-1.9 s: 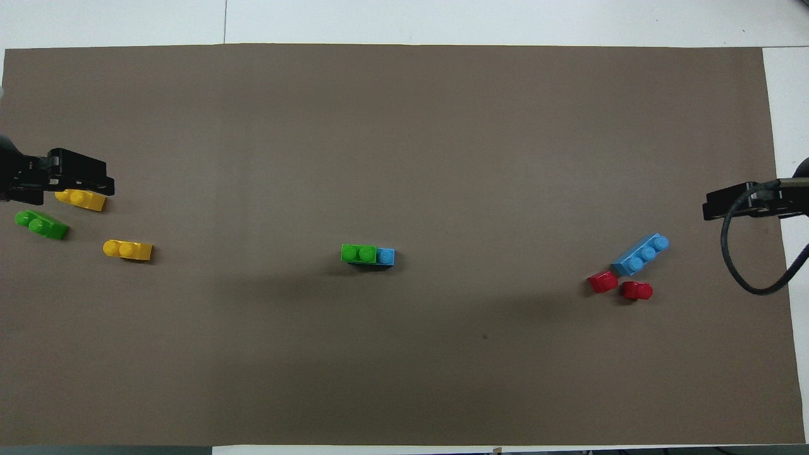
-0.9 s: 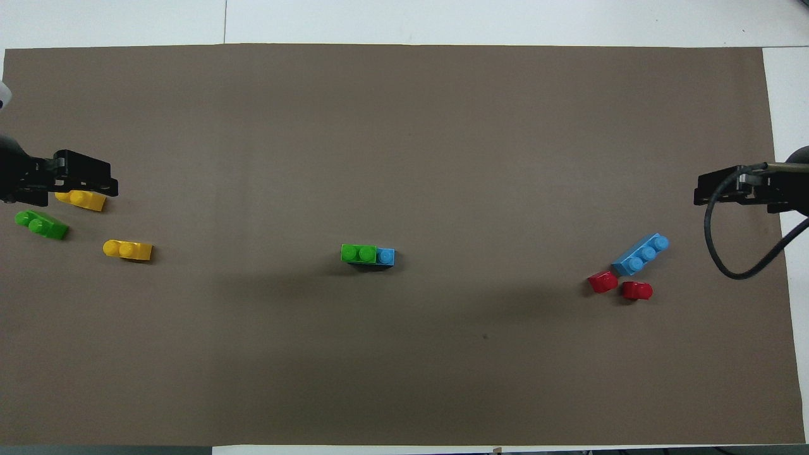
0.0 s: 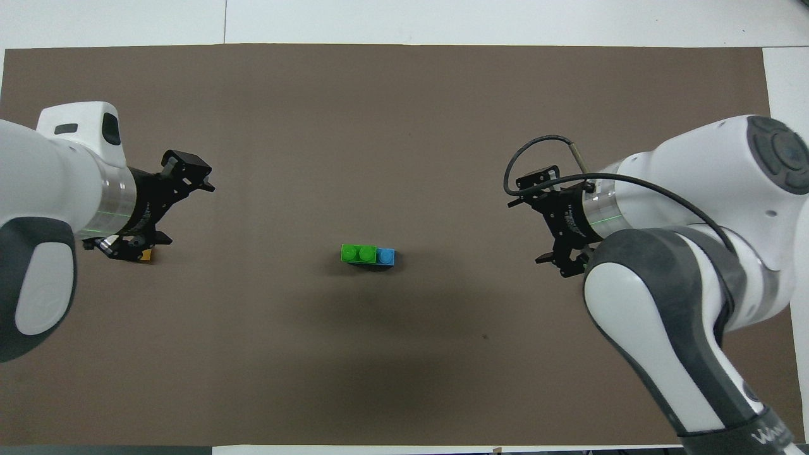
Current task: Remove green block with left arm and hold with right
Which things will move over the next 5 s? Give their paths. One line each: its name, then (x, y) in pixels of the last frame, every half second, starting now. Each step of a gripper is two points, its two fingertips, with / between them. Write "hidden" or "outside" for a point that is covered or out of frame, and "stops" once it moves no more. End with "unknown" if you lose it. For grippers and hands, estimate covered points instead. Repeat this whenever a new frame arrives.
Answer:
robot's left gripper: (205, 186)/(165, 234) (269, 203)/(253, 259) (307, 216)/(306, 269) (322, 215)/(325, 265) (328, 214)/(334, 264) (334, 227)/(340, 275) (341, 227)/(348, 274) (346, 229)/(354, 275) (349, 231)/(355, 277) (352, 243)/(354, 261) (348, 241)/(350, 258)
robot's right gripper: (538, 256)/(513, 206) (458, 281)/(446, 233) (424, 285)/(421, 238) (404, 286)/(403, 241) (385, 280)/(386, 236) (381, 277)/(382, 234) (381, 268)/(381, 240) (381, 262)/(381, 246) stops

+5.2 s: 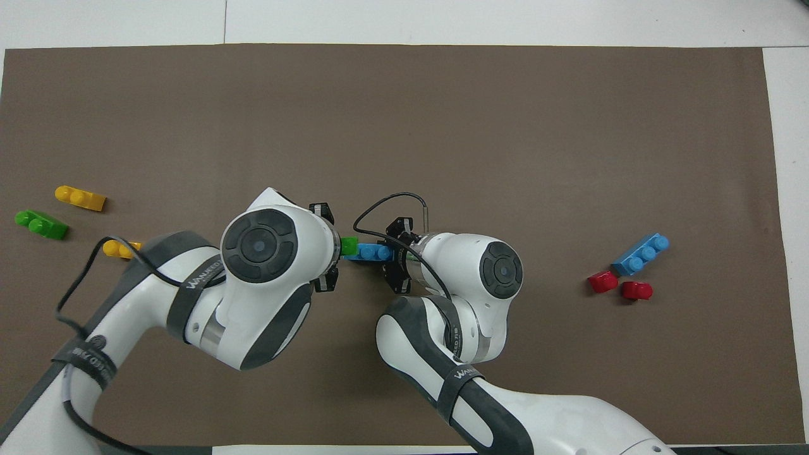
green block: (339, 245) (260, 231) (172, 225) (139, 210) (133, 188) (150, 176) (159, 170) stops
long blue block: (369, 253) (407, 230) (526, 209) (589, 205) (596, 214) (594, 219) stops
robot's left gripper: (332, 236)/(334, 254) (250, 218)/(250, 239) (157, 206)/(152, 227) (138, 194)/(131, 213) (132, 175)/(127, 192) (149, 163)/(145, 178) (155, 159)/(152, 175) (157, 150)/(149, 179) (154, 141)/(143, 184) (145, 136)/(127, 179) (134, 131)/(94, 168)
robot's right gripper: (380, 260)/(381, 244) (420, 235)/(419, 219) (563, 202)/(558, 185) (600, 210)/(595, 195) (604, 219)/(598, 203) (602, 222)/(598, 207) (606, 230)/(597, 200) (626, 220)/(607, 178) (670, 212)/(629, 173) (745, 197)/(679, 177) (761, 187)/(692, 178)

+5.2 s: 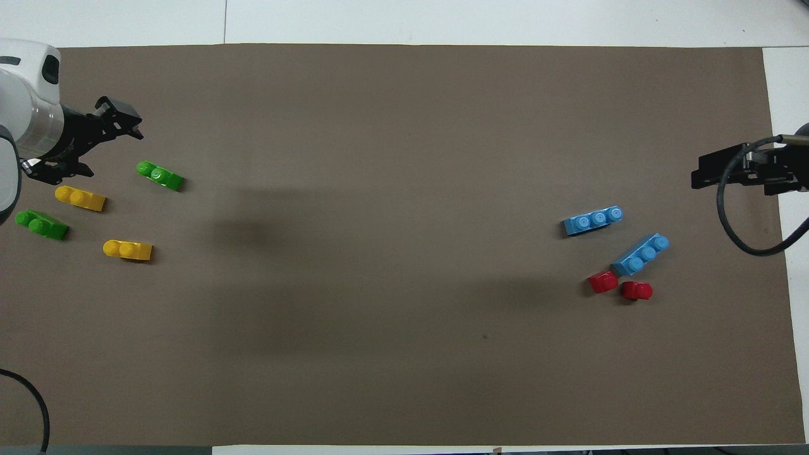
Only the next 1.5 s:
robot's left gripper: (133, 134)/(86, 168) (97, 183)/(27, 198) (95, 216)/(22, 223) (97, 218)/(25, 226)
robot's right gripper: (766, 186)/(697, 181) (775, 194)/(705, 190) (775, 197)/(705, 193) (781, 195)/(710, 195)

